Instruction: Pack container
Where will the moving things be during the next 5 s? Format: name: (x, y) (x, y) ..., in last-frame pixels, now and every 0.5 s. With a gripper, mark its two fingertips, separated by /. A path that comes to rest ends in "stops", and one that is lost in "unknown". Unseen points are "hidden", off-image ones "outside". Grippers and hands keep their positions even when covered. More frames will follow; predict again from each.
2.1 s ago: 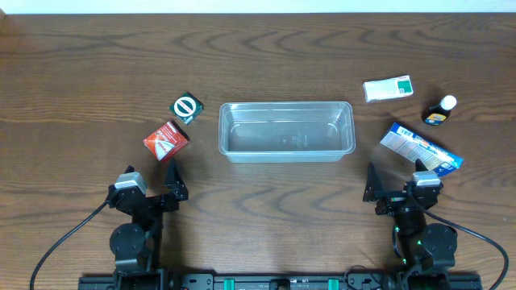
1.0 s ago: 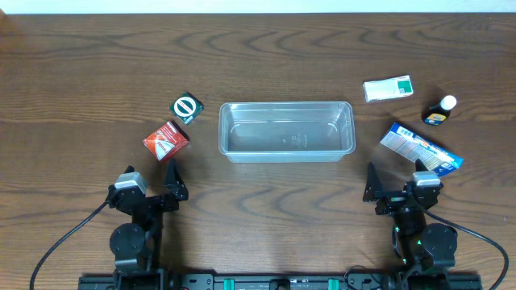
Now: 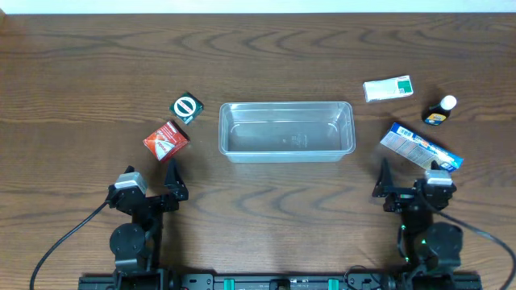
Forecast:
blue Kool Fever box: (422, 150) (422, 150) (422, 150) (422, 150) (422, 150) (422, 150) (421, 149) (415, 143) (383, 119) (344, 111) (313, 121)
robot's right gripper: (386, 160)/(430, 162) (414, 118)/(468, 120) (416, 113)/(469, 101) (414, 124)/(457, 109) (400, 135)/(432, 118) (405, 137)/(435, 123) (415, 140)/(418, 139) (420, 142)/(420, 142) (396, 114)/(396, 114) (329, 112)/(329, 112) (310, 119)/(310, 119)

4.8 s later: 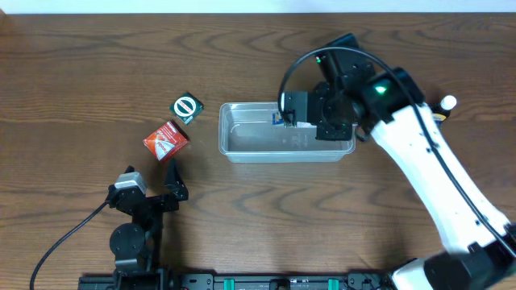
blue Kool Fever box: (314, 119) (312, 124) (311, 126) (312, 124) (313, 126) (313, 133) stops
robot's right gripper: (315, 118)/(315, 118) (305, 121)/(305, 121) (307, 125)/(307, 125) (309, 120)/(309, 116) (315, 132)/(315, 117) (316, 137)/(316, 115) (306, 112)/(329, 74) (341, 71)/(385, 60) (348, 73)/(389, 78) (374, 65)/(402, 90) (373, 70)/(396, 97)

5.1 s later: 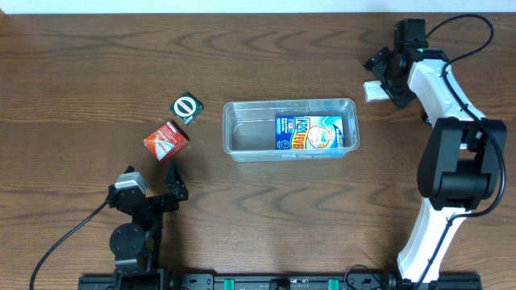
white and green box: (388, 89) (388, 89) (391, 93) (394, 97) (392, 91) (366, 86) (325, 96) (314, 109) (313, 120) (316, 121) (320, 123)
robot's right gripper: (374, 69)/(396, 96) (377, 78)/(397, 105) (385, 95)/(397, 110) (385, 104)/(398, 111) (383, 108)/(397, 112) (366, 88)/(381, 85) (323, 120)/(331, 107) (323, 123)/(325, 107) (321, 132)/(321, 119) (326, 130)/(327, 116) (327, 136)/(328, 114)

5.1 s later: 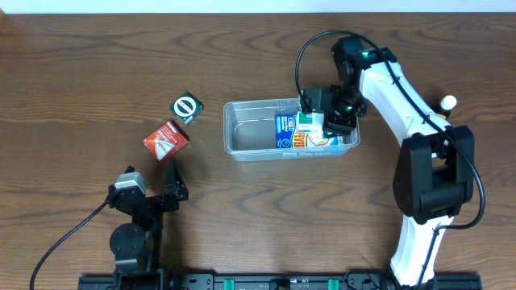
dark bottle with white cap: (439, 111) (439, 111) (439, 111) (439, 111) (439, 111) (439, 111) (439, 111) (439, 111) (436, 111) (434, 111) (396, 77)
robot's right gripper: (327, 137)/(328, 115) (322, 130)/(323, 101) (323, 111)/(323, 111) (350, 93)/(366, 82) (396, 85)/(440, 86) (435, 83)/(475, 95) (426, 92)/(458, 102) (436, 97)/(457, 105) (441, 99)/(450, 102) (438, 99)/(447, 102) (397, 61)/(408, 60)

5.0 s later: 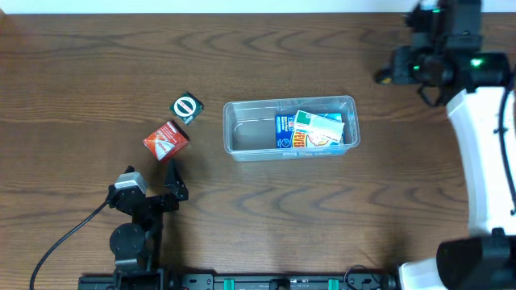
dark bottle with white cap: (393, 75) (319, 91) (293, 104) (282, 115) (276, 124) (271, 130) (271, 130) (271, 130) (271, 130) (259, 133) (254, 134)
robot's right gripper: (390, 60)/(400, 59) (298, 88)/(306, 80) (287, 95)/(293, 86) (276, 108)/(281, 100) (270, 118)/(273, 109) (266, 125)/(267, 116) stops

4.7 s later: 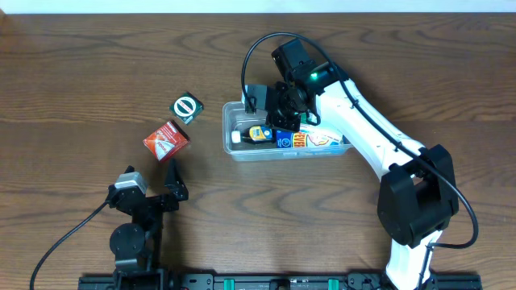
robot's left gripper: (134, 160)/(175, 156) (134, 160)/(175, 156) (134, 160)/(175, 156) (134, 160)/(175, 156) (134, 160)/(175, 156) (134, 160)/(175, 156) (134, 160)/(175, 156) (134, 160)/(175, 156) (138, 165)/(178, 160) (127, 112)/(172, 107) (104, 103)/(147, 103)
robot's right gripper: (267, 127)/(268, 114) (267, 127)/(268, 114) (267, 127)/(268, 113) (267, 128)/(268, 113) (267, 128)/(269, 113) (266, 130)/(269, 111) (276, 111)/(297, 81) (382, 74)/(418, 75) (418, 76)/(454, 84) stops

